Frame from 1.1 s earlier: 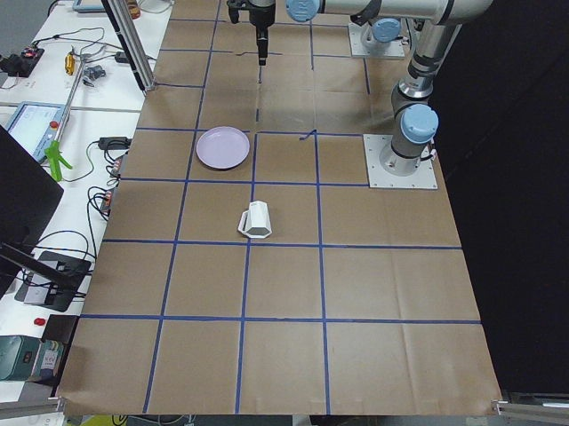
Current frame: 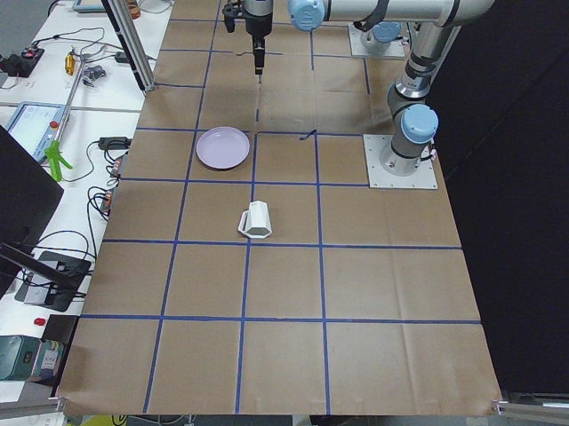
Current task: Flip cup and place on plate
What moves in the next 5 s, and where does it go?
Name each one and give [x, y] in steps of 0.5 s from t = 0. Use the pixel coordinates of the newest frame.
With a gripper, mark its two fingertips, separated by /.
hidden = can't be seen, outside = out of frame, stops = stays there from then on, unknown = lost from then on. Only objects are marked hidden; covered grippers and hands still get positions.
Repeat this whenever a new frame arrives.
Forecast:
white faceted cup: [256, 220] [256, 220] [256, 220] [256, 220] [256, 220] [256, 220] [256, 220] [254, 219] [252, 210] [248, 183] [232, 156]
black robot gripper: [259, 75]/[259, 67] [258, 147]/[258, 138] [257, 219]/[257, 209] [257, 243]/[258, 232] [258, 227]/[259, 215] [259, 224]/[260, 211] [259, 224]/[260, 211] [256, 223]/[257, 213] [253, 213]/[253, 206] [249, 184]/[247, 177] [231, 153]/[230, 147]

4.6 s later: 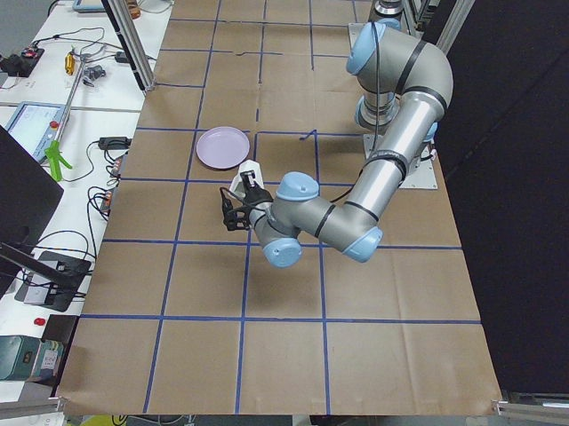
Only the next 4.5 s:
white faceted cup: [247, 179] [230, 152] [213, 125] [213, 127] [214, 131] [218, 135] [224, 137] stops
black robot gripper: [248, 180]/[246, 173] [228, 149]/[228, 143] [208, 118]/[209, 113] [209, 118]/[210, 114] [212, 122]/[213, 118] [216, 126]/[217, 121] [219, 131]/[221, 124] [222, 115]/[224, 108] [231, 95]/[232, 88] [253, 68]/[253, 62]

